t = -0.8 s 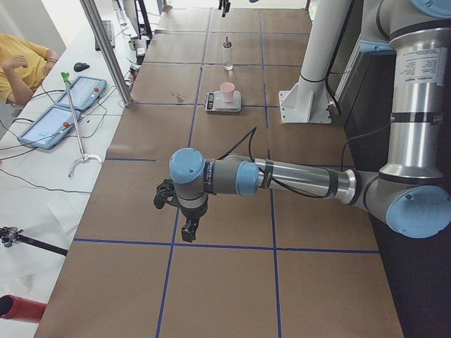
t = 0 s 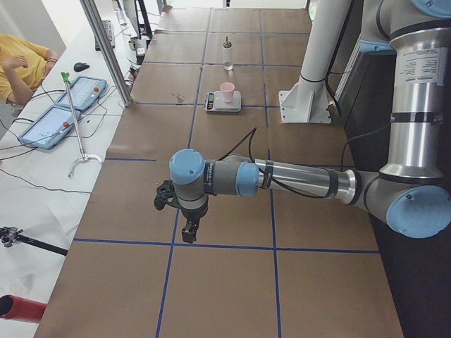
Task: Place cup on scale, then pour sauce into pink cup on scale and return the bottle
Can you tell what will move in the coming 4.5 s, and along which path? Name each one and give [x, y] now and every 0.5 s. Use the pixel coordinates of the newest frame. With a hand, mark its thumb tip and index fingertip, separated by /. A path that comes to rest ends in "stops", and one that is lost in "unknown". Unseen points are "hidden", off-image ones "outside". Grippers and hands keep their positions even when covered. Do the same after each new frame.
hand on the left: [25, 58]/[29, 66] [26, 58]/[30, 66] [24, 57]/[29, 65] [19, 56]/[24, 64] [26, 59]/[30, 66] [39, 64]/[43, 70] [49, 67]/[51, 72] [53, 68]/[54, 73] stops
hand on the right: [46, 70]/[47, 76] [45, 70]/[47, 76] [44, 71]/[46, 77] [39, 72]/[43, 78] [41, 68]/[44, 74] [45, 61]/[47, 66] [61, 52]/[66, 52] outside outside [55, 58]/[61, 58]

